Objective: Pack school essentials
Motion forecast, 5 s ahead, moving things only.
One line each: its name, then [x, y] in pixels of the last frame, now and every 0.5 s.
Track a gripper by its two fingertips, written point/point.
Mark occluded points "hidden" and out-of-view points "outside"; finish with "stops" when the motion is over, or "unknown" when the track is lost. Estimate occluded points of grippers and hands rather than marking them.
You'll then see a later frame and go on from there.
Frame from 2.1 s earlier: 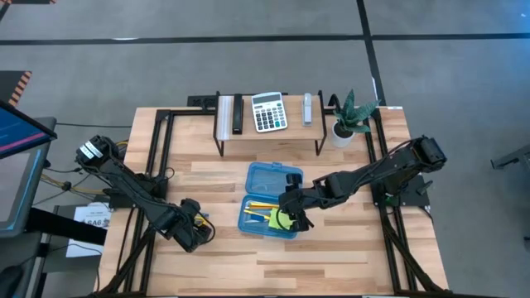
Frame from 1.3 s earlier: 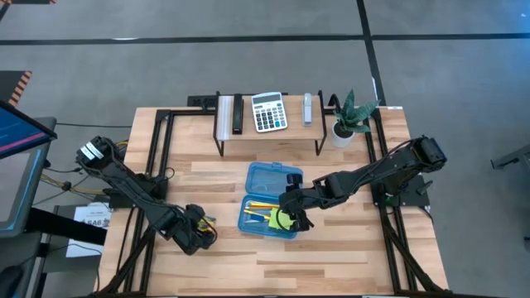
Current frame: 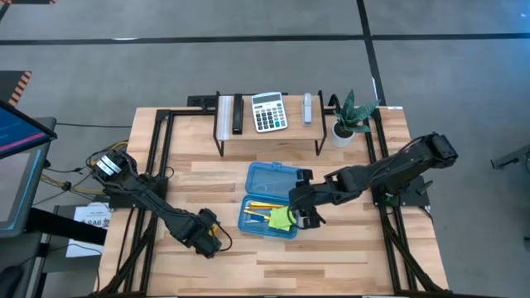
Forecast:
yellow crayon box: [209, 229] [225, 225] [249, 217] [263, 213] [263, 213] stops
robot's left gripper: [197, 229]/[209, 240] [205, 226]/[215, 238] [249, 206]/[251, 222] [256, 207]/[256, 224] [262, 200]/[261, 222] [262, 202]/[262, 218] [240, 182]/[242, 192] [225, 166]/[229, 173] [230, 172]/[232, 175] [239, 172]/[240, 174] [242, 173]/[243, 175]
robot's right gripper: [292, 209]/[291, 196] [300, 203]/[299, 189] [305, 197]/[304, 183] [307, 198]/[305, 184] [307, 198]/[305, 184] [310, 198]/[308, 185] [313, 186]/[315, 175] [307, 187]/[310, 177] [306, 187]/[310, 179] [306, 182]/[309, 178] [298, 177]/[300, 174]

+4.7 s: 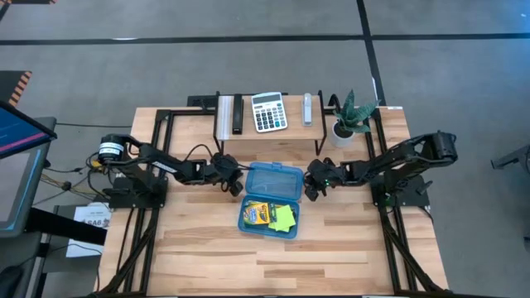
yellow crayon box: [260, 214] [258, 214] [260, 214] [263, 221] [264, 225] [263, 224] [261, 223] [259, 222] [257, 221] [261, 223] [264, 224]
robot's right gripper: [304, 181]/[306, 177] [296, 175]/[298, 172] [295, 173]/[298, 170] [294, 173]/[297, 169] [294, 173]/[296, 169] [295, 173]/[297, 169] [296, 177]/[297, 172] [296, 179]/[297, 175] [297, 174]/[299, 170] stops

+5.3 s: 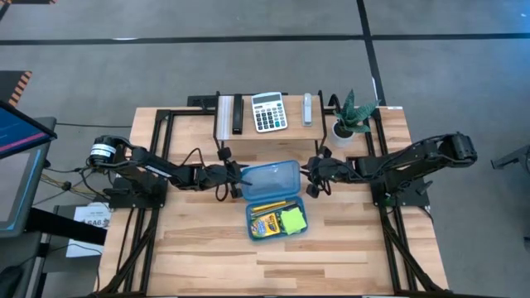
blue plastic pencil case: [274, 200] [275, 200] [278, 203] [278, 209] [278, 213] [278, 216] stops
robot's left gripper: [249, 167]/[250, 169] [249, 167]/[250, 170] [252, 170]/[253, 172] [255, 171]/[256, 174] [253, 174]/[254, 177] [256, 209]/[255, 211] [255, 230]/[254, 233] [254, 232]/[254, 235] [256, 213]/[255, 216] [237, 175]/[237, 178] [209, 165]/[209, 165]
robot's right gripper: [300, 172]/[301, 168] [305, 168]/[307, 164] [302, 162]/[304, 158] [293, 175]/[294, 170] [292, 193]/[293, 187] [290, 217]/[290, 211] [288, 233]/[287, 227] [287, 230]/[286, 225] [293, 220]/[291, 214] [313, 200]/[311, 193] [332, 174]/[332, 168]

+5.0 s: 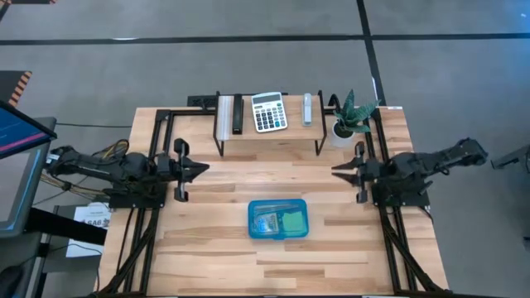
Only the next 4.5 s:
robot's left gripper: [209, 165]/[209, 165] [198, 163]/[198, 163] [206, 177]/[206, 177] [206, 181]/[206, 181] stops
robot's right gripper: [332, 174]/[332, 168] [340, 164]/[341, 163] [332, 167]/[332, 167] [334, 156]/[335, 154] stops

